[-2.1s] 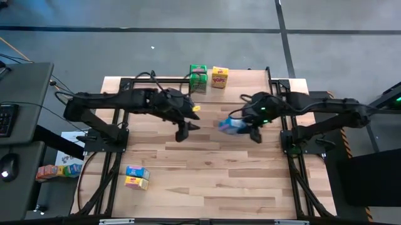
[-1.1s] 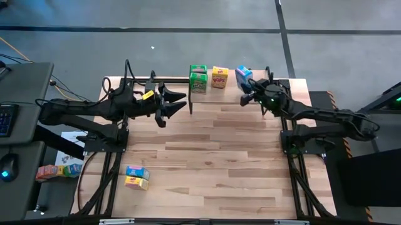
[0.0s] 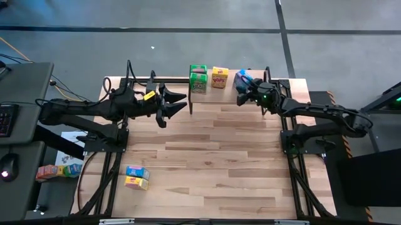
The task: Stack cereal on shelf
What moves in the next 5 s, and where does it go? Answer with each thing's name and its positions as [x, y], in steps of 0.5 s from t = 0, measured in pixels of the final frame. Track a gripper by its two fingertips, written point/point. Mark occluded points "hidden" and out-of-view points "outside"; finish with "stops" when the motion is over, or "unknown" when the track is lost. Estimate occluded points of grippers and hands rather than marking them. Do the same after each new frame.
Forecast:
robot's left gripper: [187, 96]/[187, 103] [187, 96]/[187, 103] [187, 97]/[187, 104] [178, 99]/[178, 106] [179, 102]/[179, 109] [164, 144]/[163, 150] [141, 193]/[138, 202] [137, 186]/[137, 195] [139, 179]/[137, 189] [137, 179]/[135, 189] [139, 177]/[137, 189]
robot's right gripper: [236, 87]/[242, 84] [243, 88]/[250, 84] [250, 89]/[257, 85] [255, 94]/[260, 89] [252, 94]/[251, 87] [247, 95]/[247, 88] [247, 94]/[247, 88] [245, 101]/[246, 95] stops

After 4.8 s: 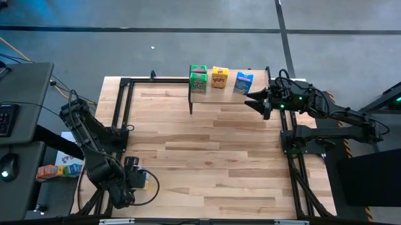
yellow cereal box: [137, 183] [137, 183] [137, 183] [137, 183] [137, 183] [137, 184] [137, 184] [137, 184] [135, 186] [155, 161] [196, 114]
robot's left gripper: [137, 178]/[135, 189] [138, 177]/[136, 189] [137, 177]/[134, 190] [137, 177]/[135, 189] [138, 180]/[135, 192] [138, 179]/[135, 191] [138, 180]/[136, 191] [138, 181]/[136, 190] [136, 187]/[135, 193] [148, 164]/[146, 171] [190, 107]/[190, 114]

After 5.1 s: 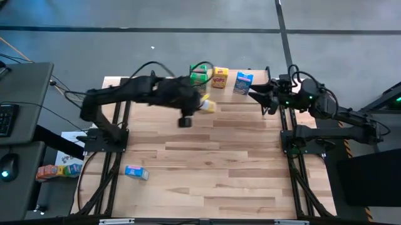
yellow cereal box: [205, 105] [215, 94] [215, 92] [216, 91] [217, 89] stops
robot's left gripper: [198, 102]/[199, 109] [214, 93]/[214, 100] [214, 92]/[214, 98] [215, 89]/[215, 96] [218, 86]/[218, 95] [220, 82]/[220, 92] [220, 82]/[220, 91] [220, 79]/[220, 91] [221, 78]/[221, 91] [214, 69]/[218, 82] [217, 85]/[219, 98]

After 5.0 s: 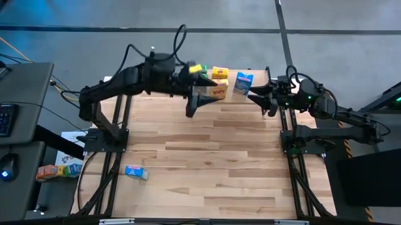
blue cereal box: [137, 173] [137, 173] [137, 173] [137, 173] [137, 173] [137, 173] [137, 173] [137, 173] [138, 173] [139, 170] [164, 152]
robot's left gripper: [217, 85]/[219, 98] [210, 102]/[213, 117] [171, 115]/[169, 128] [157, 112]/[155, 125] [156, 147]/[153, 159] [138, 165]/[134, 178] [136, 164]/[132, 177] [136, 166]/[133, 179] [138, 167]/[135, 179] [139, 168]/[138, 175] [160, 153]/[159, 159]

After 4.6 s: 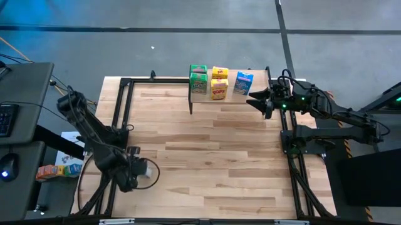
blue cereal box: [140, 170] [170, 148] [190, 144] [194, 146] [197, 145] [200, 143] [206, 138] [226, 124] [246, 110] [249, 101] [248, 95]
robot's left gripper: [139, 167]/[139, 173] [166, 146]/[166, 152] [185, 139]/[186, 145] [192, 143]/[193, 148] [193, 139]/[194, 145] [200, 138]/[201, 144] [200, 140]/[200, 148] [187, 126]/[187, 137] [180, 112]/[182, 122] [180, 110]/[183, 119] [179, 108]/[182, 117]
robot's right gripper: [247, 100]/[249, 95] [240, 105]/[240, 100] [212, 145]/[210, 135] [201, 148]/[201, 139] [202, 151]/[201, 142] [202, 149]/[201, 140] [203, 148]/[202, 143] [232, 144]/[232, 139] [243, 123]/[244, 119] [245, 104]/[248, 101] [244, 98]/[247, 96]

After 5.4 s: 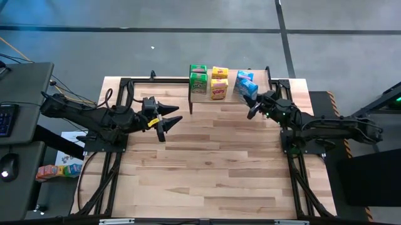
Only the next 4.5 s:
robot's right gripper: [244, 95]/[247, 92] [243, 97]/[246, 94] [242, 96]/[246, 93] [241, 98]/[245, 94] [241, 98]/[247, 93] [241, 94]/[247, 89] [242, 90]/[248, 84] [241, 92]/[244, 88] [236, 91]/[238, 87] [232, 88]/[234, 84]

